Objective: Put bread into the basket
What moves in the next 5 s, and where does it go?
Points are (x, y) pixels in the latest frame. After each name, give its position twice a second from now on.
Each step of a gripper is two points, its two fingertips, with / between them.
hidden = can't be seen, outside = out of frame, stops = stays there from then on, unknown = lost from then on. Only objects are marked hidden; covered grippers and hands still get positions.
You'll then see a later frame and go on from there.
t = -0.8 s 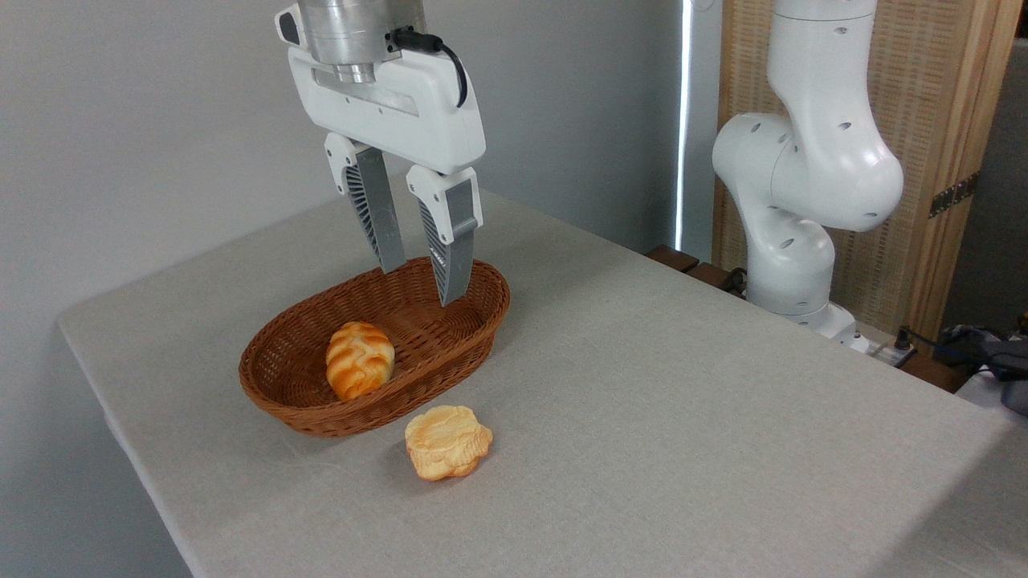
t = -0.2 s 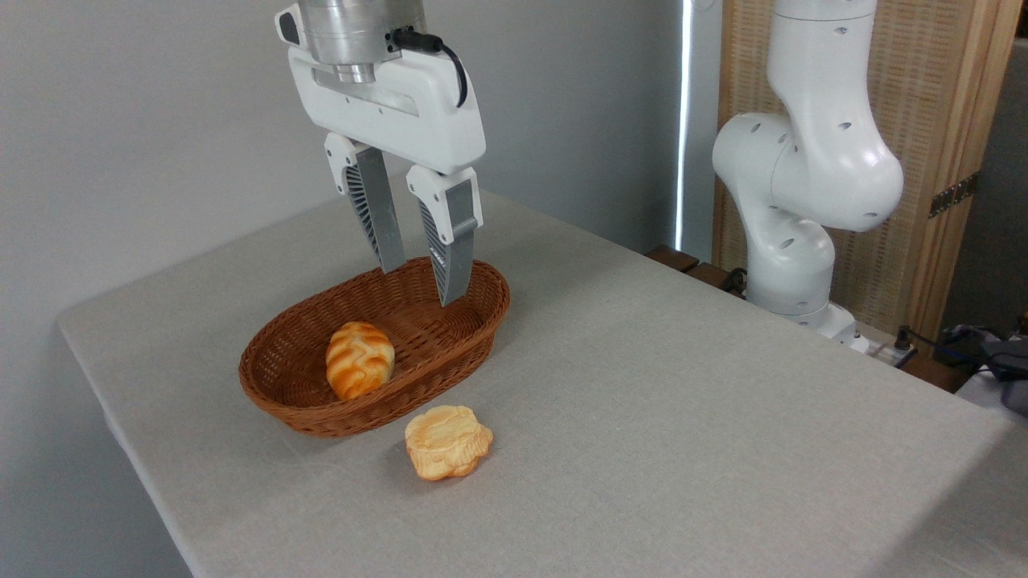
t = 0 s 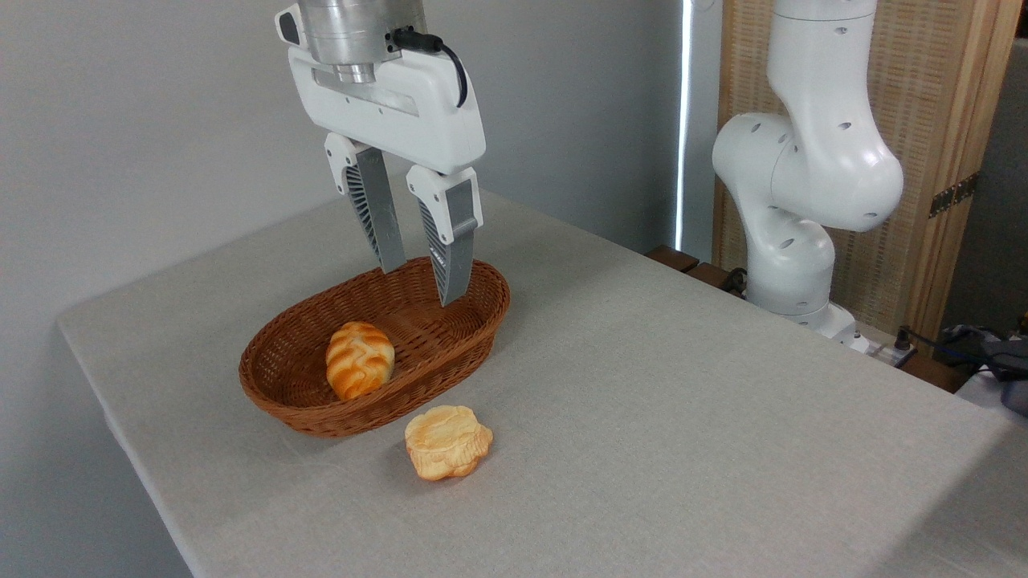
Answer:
white gripper with gray fingers: (394, 268)/(453, 302) (394, 268)/(453, 302) (390, 270)/(450, 302) (384, 295)/(448, 329) (379, 321)/(445, 356) (390, 368)/(477, 366) (391, 410)/(483, 391) (397, 438)/(486, 418) (401, 453)/(487, 434) (406, 459)/(485, 440) (411, 459)/(481, 443)

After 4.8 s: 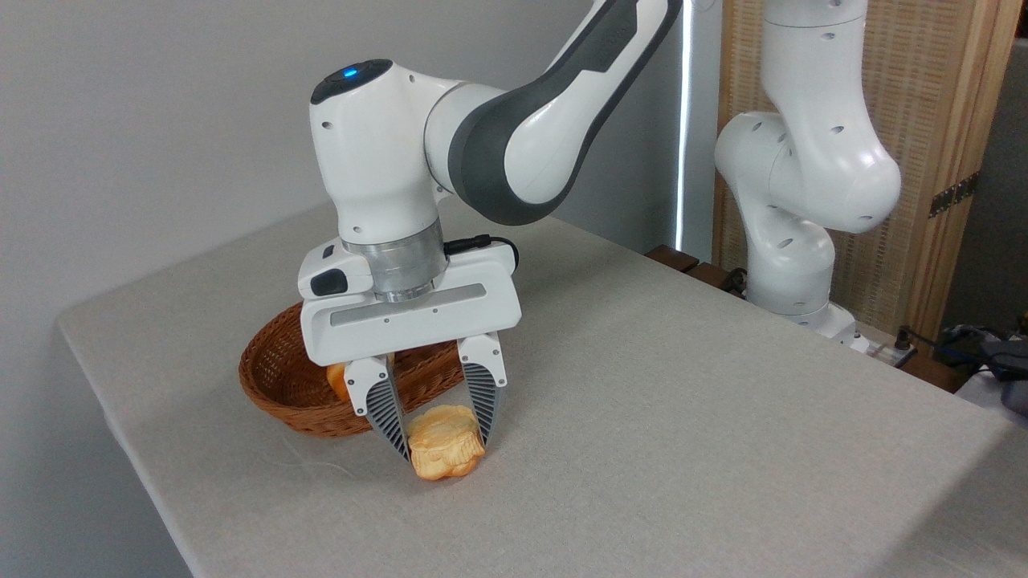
pale round bread pastry: (445, 443) (446, 442) (448, 442) (439, 395) (427, 336) (416, 278) (420, 298) (424, 315) stops
white gripper with gray fingers: (410, 461)/(483, 443) (413, 456)/(478, 443) (417, 452)/(472, 443) (409, 398)/(458, 398) (399, 332)/(442, 342) (389, 267)/(426, 286) (390, 274)/(431, 289) (388, 273)/(435, 289) (384, 242)/(439, 271) (406, 223)/(462, 255) (395, 238)/(451, 271)

